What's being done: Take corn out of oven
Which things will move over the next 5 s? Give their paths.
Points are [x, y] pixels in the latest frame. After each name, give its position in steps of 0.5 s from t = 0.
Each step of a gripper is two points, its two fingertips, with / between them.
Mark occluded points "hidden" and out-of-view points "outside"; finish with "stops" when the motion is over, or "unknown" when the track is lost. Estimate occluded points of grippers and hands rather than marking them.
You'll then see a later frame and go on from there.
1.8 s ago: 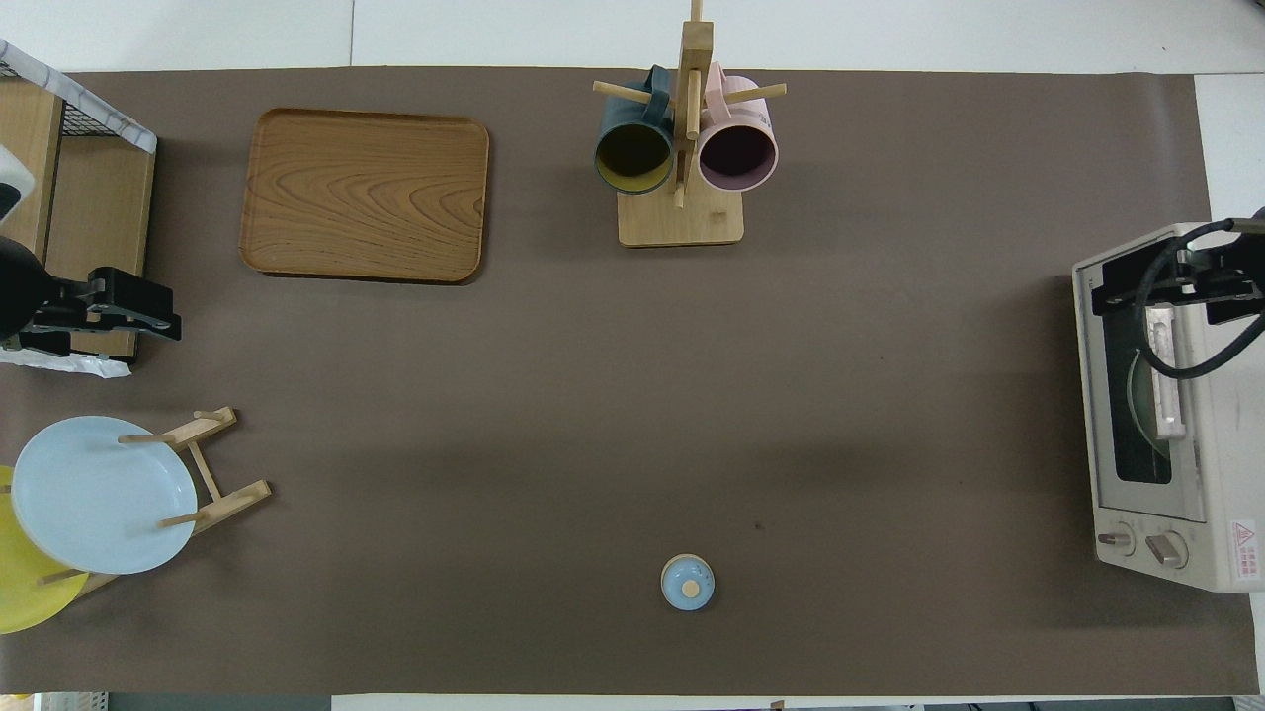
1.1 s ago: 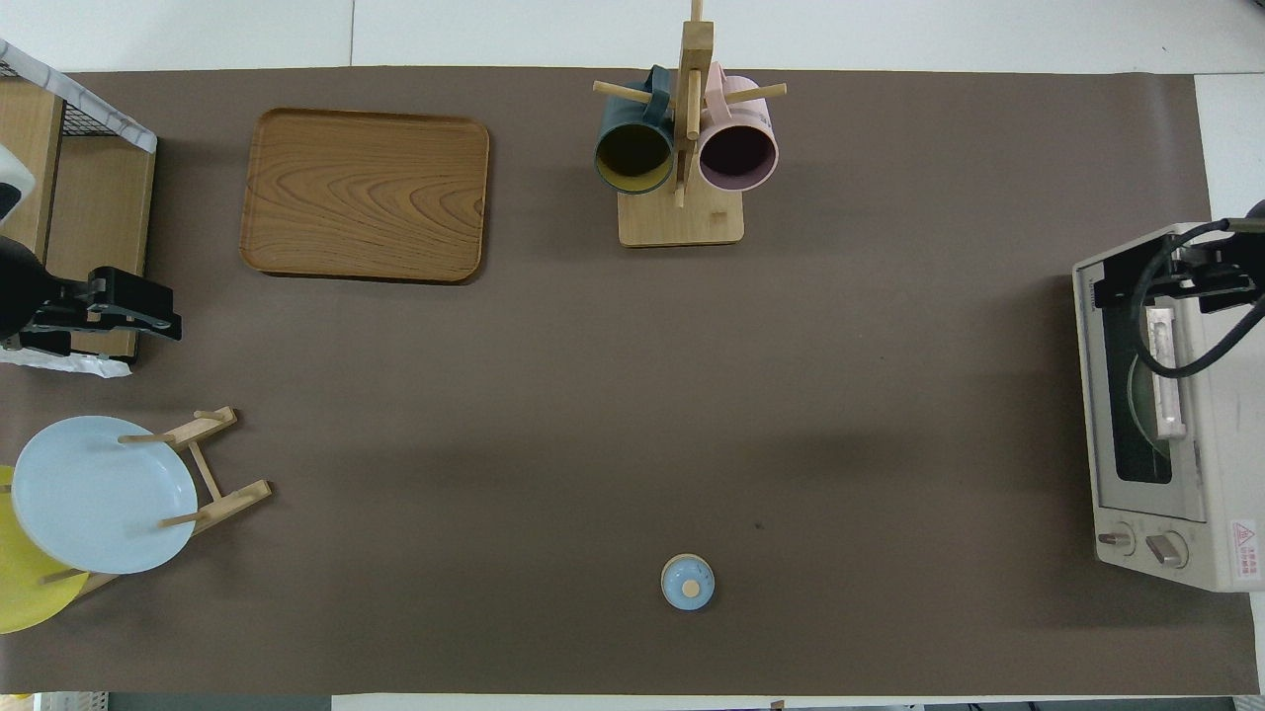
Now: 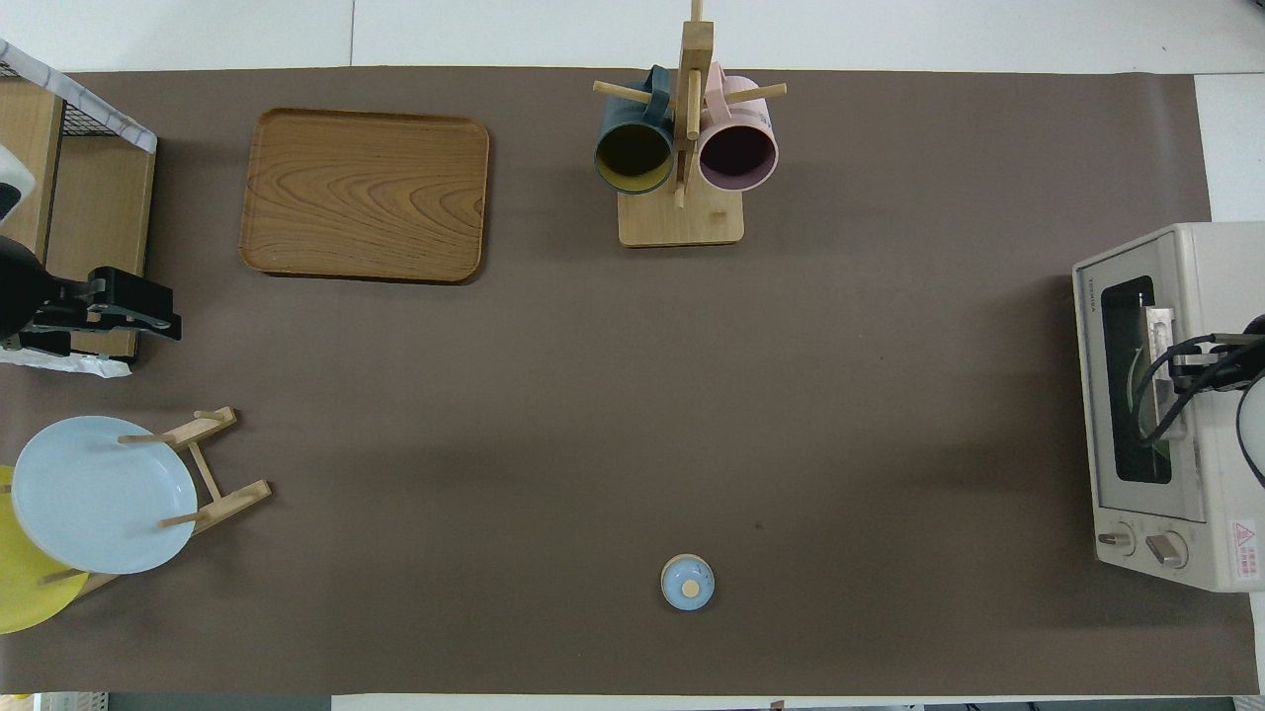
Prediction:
toaster oven door: [1141, 375] [1141, 375] [1141, 375] [1134, 376] [1090, 378] [1047, 383] [1028, 385] stops
light green plate: [1192, 397] [1192, 397] [1192, 397] [1192, 397] [1192, 397] hidden hidden hidden hidden hidden [1123, 401]
robot's right gripper: [1179, 384]/[1178, 384] [1179, 386]/[1178, 386] [1176, 387]/[1175, 387] [1168, 387]/[1167, 387] [1075, 384]/[1074, 384] [987, 369]/[986, 368] [948, 372]/[947, 372] [946, 369]/[945, 369] [951, 361]/[950, 361] [1040, 365]/[988, 363] [1072, 387]/[1020, 381]

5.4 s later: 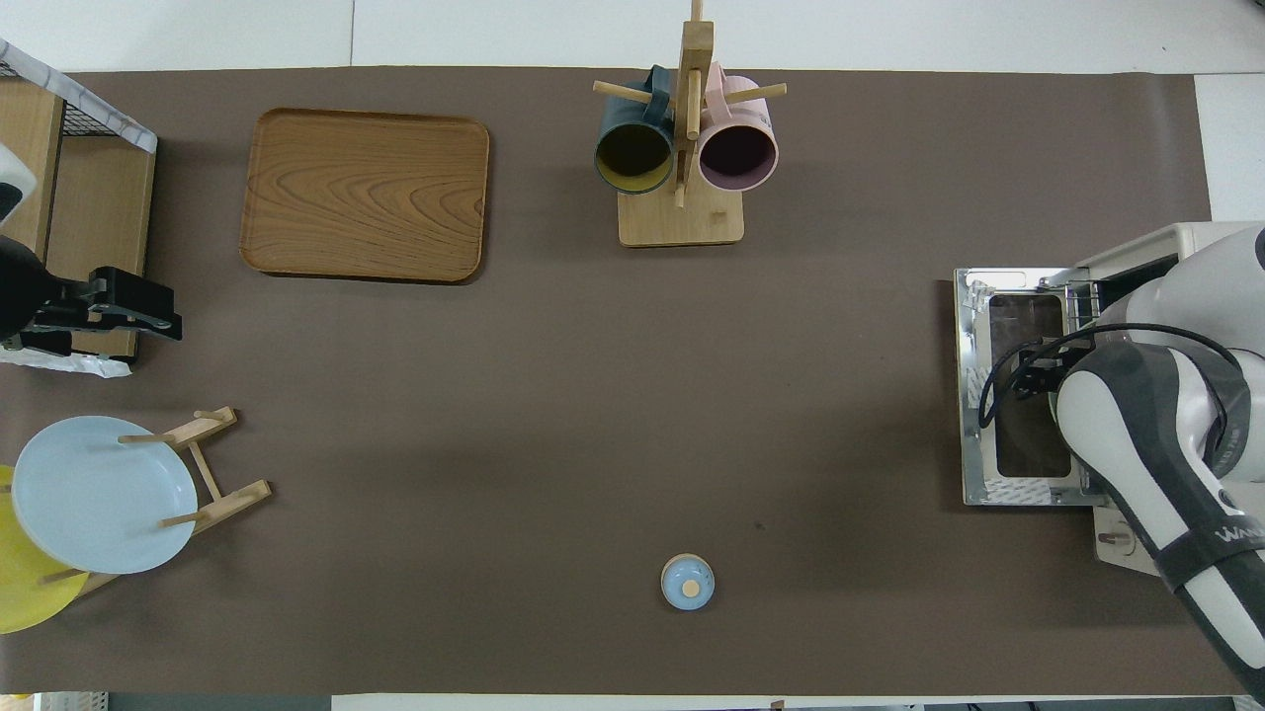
light green plate: [1123, 401] hidden hidden hidden [694, 390] [644, 410] hidden [636, 413] stops
yellow corn cob: hidden hidden hidden hidden [710, 392] [653, 412] hidden [644, 415] stops
robot's left gripper: [168, 325]/[63, 341] [167, 325]/[62, 341] [166, 325]/[61, 341] [173, 326]/[68, 341] [175, 325]/[70, 340] [198, 316]/[94, 328] [224, 312]/[121, 320] [373, 331]/[282, 327] [555, 356]/[473, 347] [649, 364]/[574, 352] [678, 379]/[608, 364]
robot's right gripper: [1059, 397]/[1015, 393] [1049, 412]/[1046, 412] [954, 403]/[951, 403] [746, 404]/[744, 404] [600, 389]/[598, 389] [570, 418]/[558, 417] [635, 360]/[564, 351] [892, 292]/[801, 276] [1101, 313]/[995, 302] [1181, 347]/[1073, 342] [1174, 359]/[1070, 360]

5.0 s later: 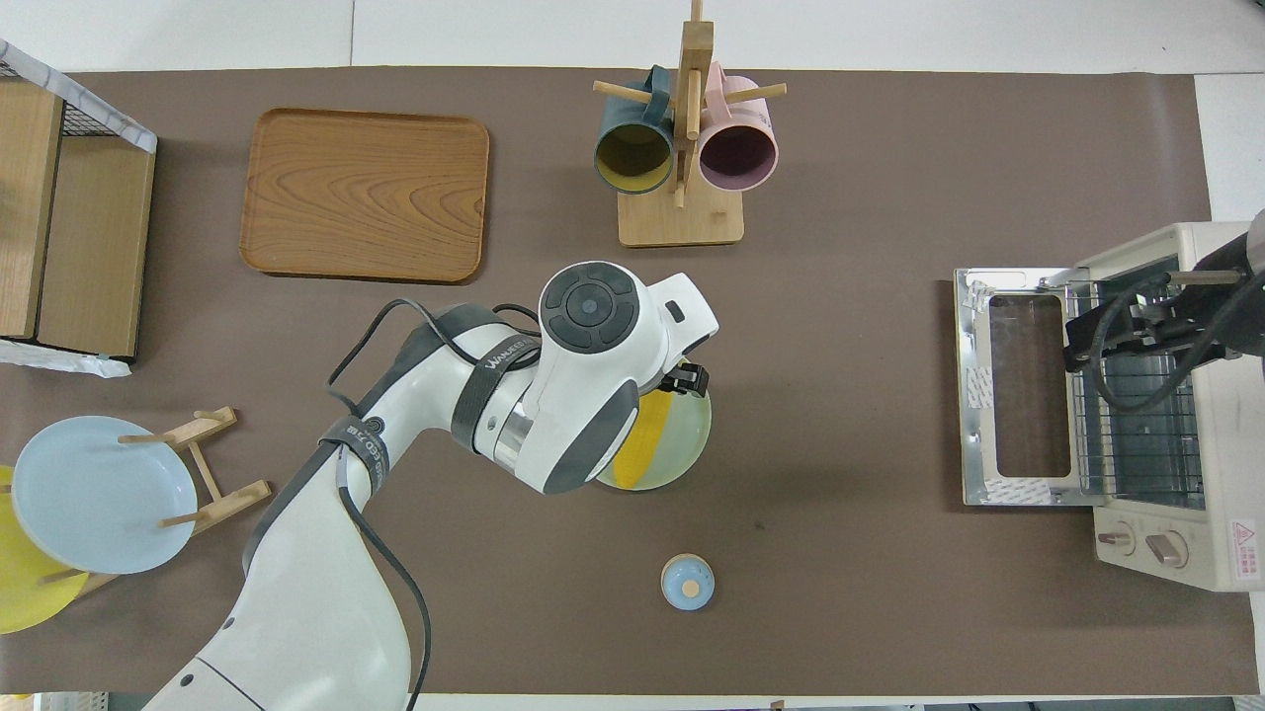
yellow corn cob: [644, 415] [644, 415] [644, 415] [638, 411] [624, 394] [527, 311] [429, 240] [376, 193] stops
robot's left gripper: [679, 380]/[609, 365] [680, 388]/[612, 374] [678, 394]/[615, 382] [661, 381]/[622, 374] [647, 364]/[607, 359] [552, 278]/[510, 279] [430, 187]/[390, 192] [393, 164]/[355, 167] [398, 161]/[361, 163] [400, 159]/[345, 159] [366, 138]/[294, 138]
robot's right gripper: [1174, 359]/[1071, 360] [1198, 353]/[1096, 353] [1216, 354]/[1113, 352] [1217, 352]/[1114, 351] [1217, 350]/[1114, 349] [1216, 350]/[1113, 349] [1191, 356]/[1099, 356] [997, 449]/[988, 449] [940, 450]/[940, 450] [933, 451]/[933, 451] [942, 457]/[942, 457]

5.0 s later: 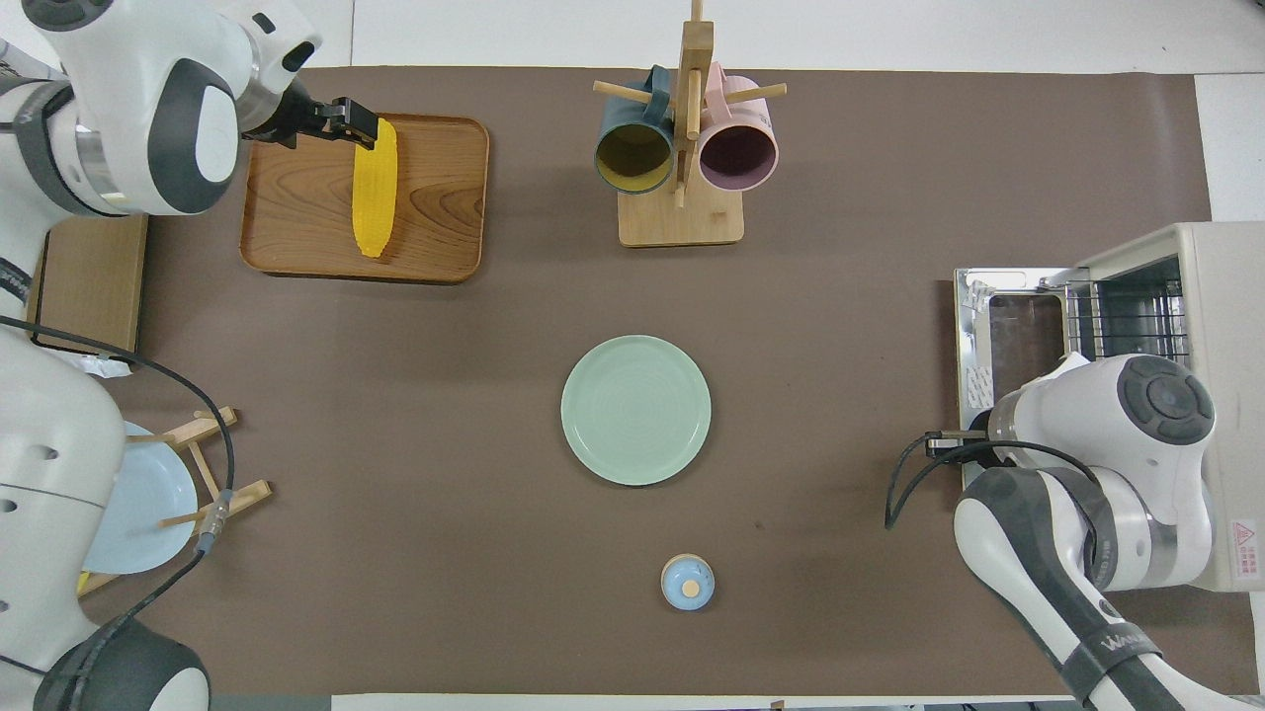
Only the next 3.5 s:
toaster oven door: [1024, 387] [1031, 386] [1078, 380] [1121, 377] [1141, 375] stops
robot's left gripper: [362, 137]/[290, 136] [261, 171]/[175, 174] [180, 218]/[77, 227] [96, 291]/outside [118, 320]/[8, 336] [124, 317]/[11, 330] [145, 315]/[35, 326] [149, 316]/[39, 326]
robot's right gripper: [943, 457]/[942, 457] [952, 459]/[952, 459] [1059, 429]/[1058, 429] [1173, 434]/[1172, 434] [1199, 423]/[1184, 425] [1237, 391]/[1136, 396] [1197, 371]/[1093, 376] [1223, 364]/[1117, 366]

